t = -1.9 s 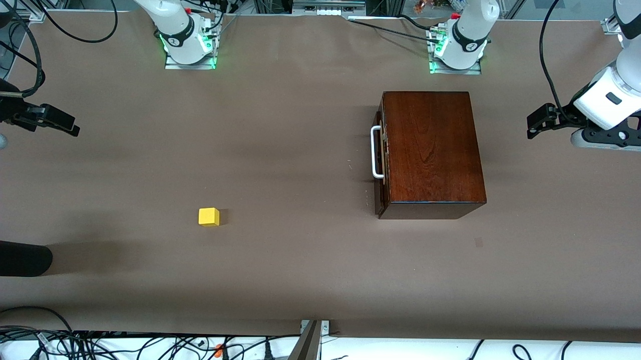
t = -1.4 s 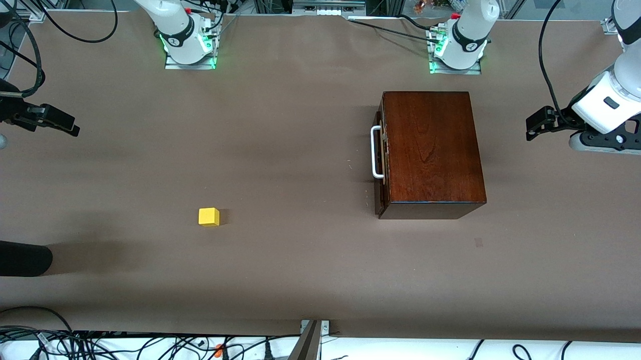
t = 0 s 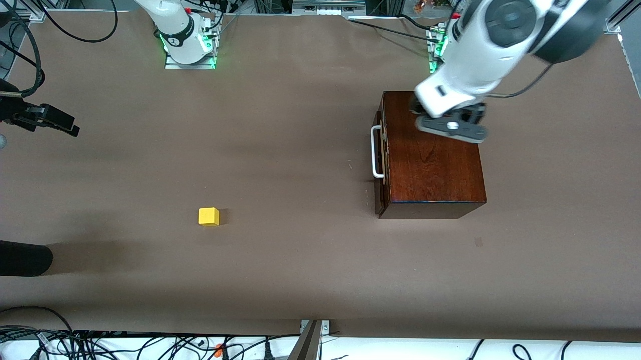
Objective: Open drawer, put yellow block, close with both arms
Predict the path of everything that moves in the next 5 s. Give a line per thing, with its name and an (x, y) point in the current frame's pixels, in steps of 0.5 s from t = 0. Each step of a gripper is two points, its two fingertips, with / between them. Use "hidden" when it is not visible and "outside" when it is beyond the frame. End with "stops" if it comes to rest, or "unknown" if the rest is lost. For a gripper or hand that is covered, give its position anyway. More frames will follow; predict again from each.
wooden drawer with white handle: (420, 153) (420, 153) (420, 153) (420, 153) (420, 153) (418, 153) (403, 153) (390, 153) (382, 153) stops
robot's left gripper: (419, 117)/(455, 125) (368, 126)/(400, 134) (343, 130)/(372, 133) (347, 139)/(375, 141) (349, 147)/(376, 148) (345, 148)/(372, 149) (330, 147)/(357, 149) (315, 146)/(342, 148) (307, 145)/(334, 147) (309, 134)/(338, 136) (370, 134)/(405, 138)
robot's right gripper: (37, 128)/(75, 133) (36, 128)/(75, 133) (36, 128)/(75, 133) (36, 128)/(75, 133) (36, 128)/(75, 133) (37, 128)/(76, 133) (37, 128)/(76, 133) (37, 128)/(76, 133) (37, 128)/(76, 133) (37, 128)/(76, 133) (44, 145)/(83, 148)

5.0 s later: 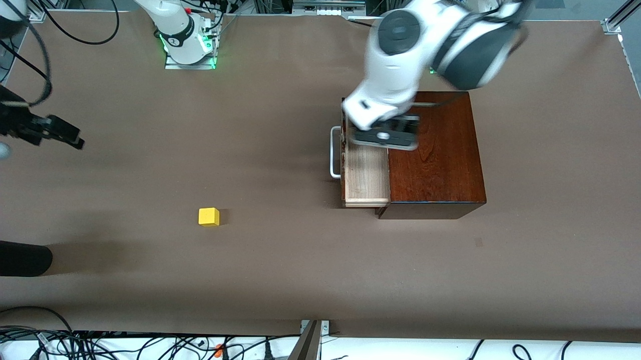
yellow block: (208, 217) (208, 217) (208, 217) (208, 217) (208, 217) (208, 217) (189, 201) (185, 169) (246, 138) (312, 129) (354, 132)
robot's left gripper: (368, 133)/(403, 138) (448, 136)/(489, 140) (515, 131)/(558, 136) (532, 130)/(576, 134) (528, 125)/(571, 130) stops
robot's right gripper: (43, 144)/(82, 147) (117, 176)/(153, 174) (150, 191)/(183, 192) (176, 215)/(205, 216) (190, 217)/(217, 218) (197, 218)/(216, 219) (185, 213)/(202, 214) (166, 166)/(186, 168) (237, 127)/(253, 138) (311, 120)/(318, 136) (354, 122)/(356, 139)

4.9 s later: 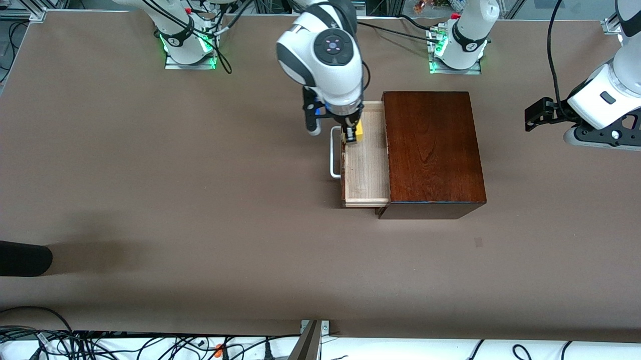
robot's left gripper: (528, 127)/(571, 131) (528, 127)/(571, 131) (528, 127)/(571, 131) (528, 127)/(571, 131) (521, 126)/(563, 131) (446, 119)/(481, 133) (370, 110)/(394, 134) (330, 128)/(333, 158) (329, 140)/(325, 167) stops
robot's right gripper: (350, 123)/(352, 140) (359, 129)/(360, 145) (358, 130)/(358, 152) (341, 123)/(343, 153) (244, 116)/(268, 143) (144, 121)/(179, 134) (90, 122)/(128, 126) (58, 123)/(97, 125) (56, 120)/(95, 122) (49, 121)/(86, 124) (47, 122)/(85, 125)

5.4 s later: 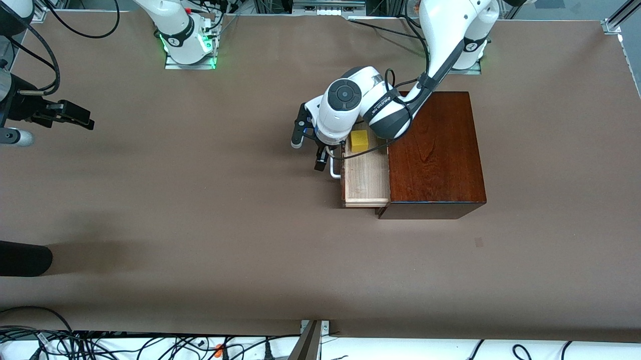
yellow block: (359, 141) (367, 141) (380, 141) (388, 141) hidden hidden hidden hidden hidden hidden hidden
wooden drawer with white handle: (382, 153) (390, 153) (403, 153) (414, 153) (420, 153) stops
robot's left gripper: (325, 140)/(319, 165) (331, 138)/(325, 164) (348, 141)/(344, 167) (361, 144)/(359, 172) (365, 146)/(362, 173) (367, 146)/(365, 174) (360, 139)/(362, 168) (380, 114)/(400, 141) (456, 128)/(489, 150) (517, 139)/(561, 146) (532, 134)/(575, 137)

